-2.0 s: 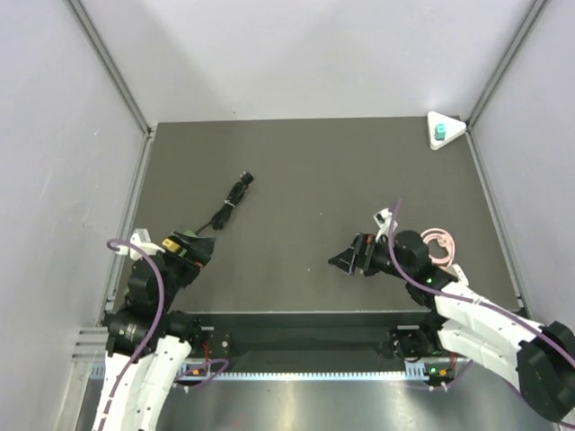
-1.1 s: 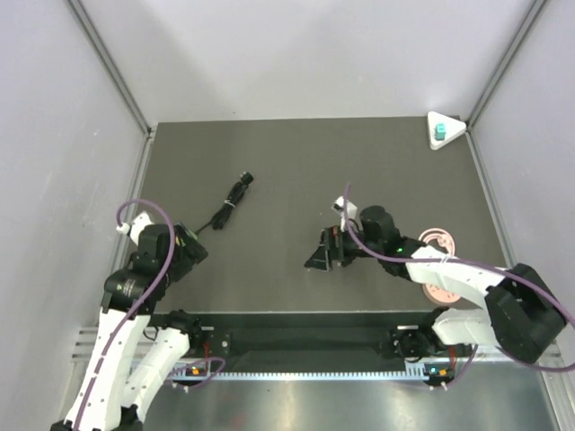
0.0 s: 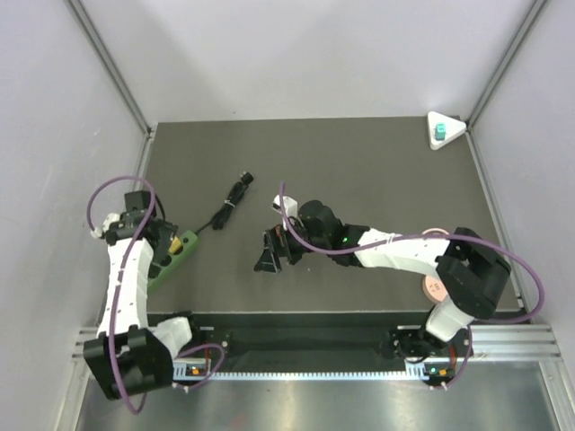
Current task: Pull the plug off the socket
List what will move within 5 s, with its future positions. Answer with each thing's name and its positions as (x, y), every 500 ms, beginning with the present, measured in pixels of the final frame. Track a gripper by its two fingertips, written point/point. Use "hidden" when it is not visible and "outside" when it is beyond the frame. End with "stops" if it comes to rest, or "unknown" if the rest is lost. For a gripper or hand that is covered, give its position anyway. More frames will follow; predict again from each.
robot's left gripper: (159, 268)/(170, 241) (171, 263)/(174, 240) (151, 253)/(162, 232) (163, 243)/(179, 226) (162, 249)/(178, 234) (164, 246)/(175, 236) stops
robot's right gripper: (255, 268)/(272, 255) (245, 266)/(264, 250) (241, 263)/(259, 244) (233, 253)/(250, 237) (219, 243)/(238, 233) (200, 233)/(213, 230) (190, 230)/(191, 230) (183, 241)/(183, 241) stops

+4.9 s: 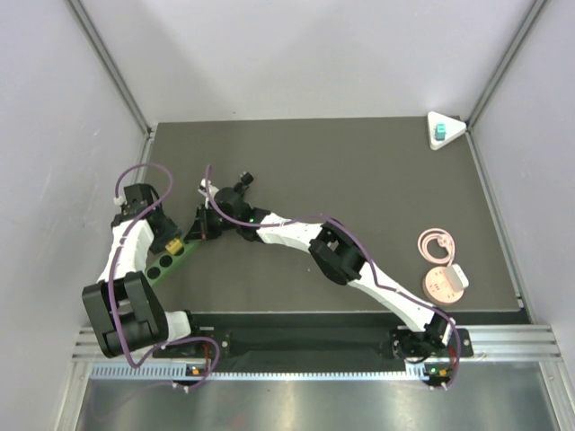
robot's left gripper: (167, 247)/(177, 238) (167, 247)/(178, 238) (176, 231)/(179, 229) (168, 227)/(173, 222) (161, 246)/(180, 229) (166, 248)/(178, 238) (167, 247)/(177, 237) (169, 213)/(169, 213) (162, 234)/(179, 218) (164, 242)/(180, 227) (157, 248)/(174, 232)

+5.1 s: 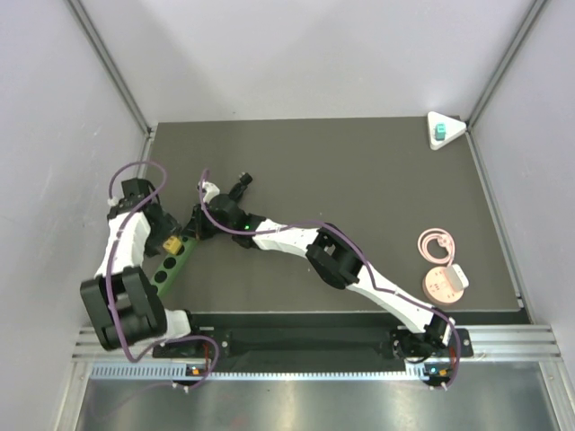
robot's left gripper: (159, 252)/(176, 236) (166, 253)/(177, 241) (168, 251)/(177, 240) (168, 249)/(177, 238) (172, 255)/(182, 245) stops
robot's right gripper: (185, 236)/(185, 236) (185, 236)/(185, 236) (186, 234)/(186, 234) (194, 231)/(194, 231) (204, 238)/(206, 237) (212, 238)/(227, 233) (203, 253)/(220, 249) (195, 250)/(206, 250) (193, 250)/(199, 250) stops

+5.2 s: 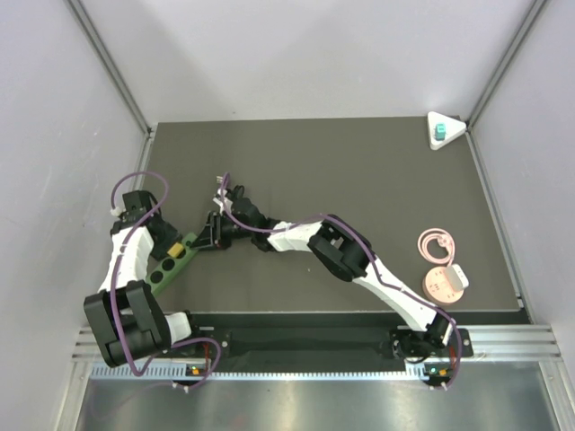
yellow cube plug: (174, 250) (173, 247) (173, 247) (174, 250) (174, 246) (178, 241) (180, 229) (172, 231) (176, 232) (178, 231) hidden
robot's left gripper: (170, 253)/(180, 243) (169, 249)/(178, 239) (168, 250)/(177, 239) (168, 255)/(177, 244) (172, 250)/(181, 239) (172, 254)/(181, 244) (176, 226)/(187, 217) (165, 234)/(176, 224) (169, 235)/(180, 226) (180, 234)/(192, 226) (243, 222)/(253, 217)
robot's right gripper: (191, 248)/(195, 250) (189, 246)/(195, 247) (190, 246)/(196, 246) (192, 249)/(198, 250) (194, 246)/(201, 247) (194, 250)/(201, 251) (196, 245)/(203, 246) (196, 246)/(202, 247) (202, 249)/(217, 249) (233, 264)/(250, 260) (314, 251)/(332, 249)

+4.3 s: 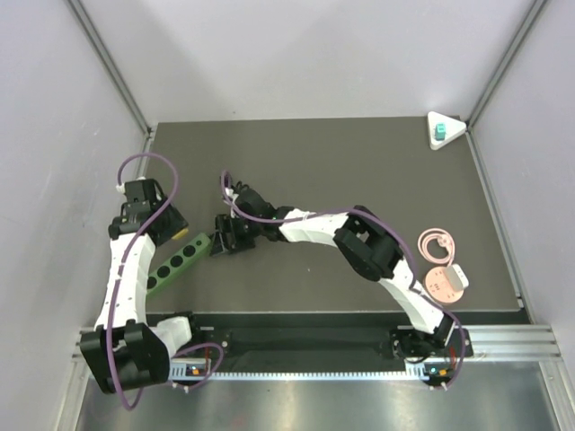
yellow cube plug: (178, 231) hidden hidden hidden hidden (303, 183) stops
round pink socket: (443, 285) (443, 285) (443, 285) (443, 285) (443, 285) (443, 285) (443, 285) (443, 285) (443, 285) (443, 285) (411, 271)
white plug adapter: (456, 277) hidden hidden hidden hidden hidden hidden hidden (456, 277) (456, 277) (421, 262)
robot's left gripper: (173, 234)/(184, 226) (216, 231)/(226, 224) (279, 200)/(290, 198) (296, 178)/(307, 177) (288, 179)/(309, 178) (285, 200)/(304, 200) (282, 257)/(294, 257) (295, 263)/(305, 260) (307, 261)/(316, 258) (314, 261)/(321, 258) (315, 258)/(323, 255)
robot's right gripper: (212, 255)/(228, 252) (280, 255)/(298, 251) (337, 255)/(356, 254) (352, 261)/(371, 262) (356, 260)/(374, 261) (362, 258)/(384, 262) (377, 248)/(400, 257) (421, 235)/(448, 253) (448, 244)/(470, 263) (438, 253)/(452, 264) (410, 247)/(413, 249)

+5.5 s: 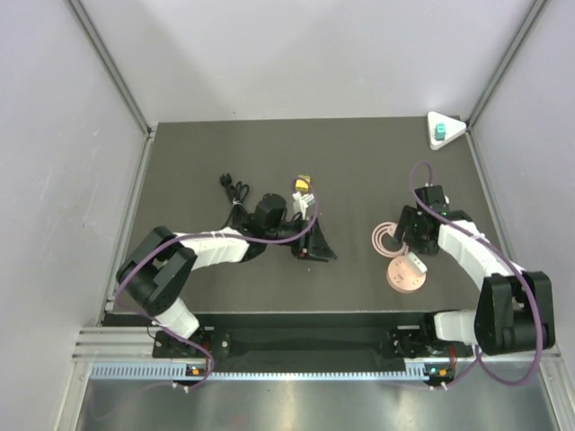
robot's left gripper: (329, 260)/(337, 258) (379, 264)/(386, 265) (391, 269)/(399, 271) (399, 255)/(411, 259) (388, 252)/(397, 254) (380, 242)/(387, 243) (385, 246)/(392, 247) (389, 248)/(394, 248) (391, 246)/(392, 247) (410, 270)/(410, 270) (400, 273)/(400, 273)
robot's right gripper: (397, 242)/(419, 250) (416, 231)/(441, 244) (426, 235)/(446, 249) (448, 261)/(454, 268) (429, 240)/(443, 268) (405, 234)/(431, 258) (408, 245)/(438, 265) (407, 251)/(435, 270) stops

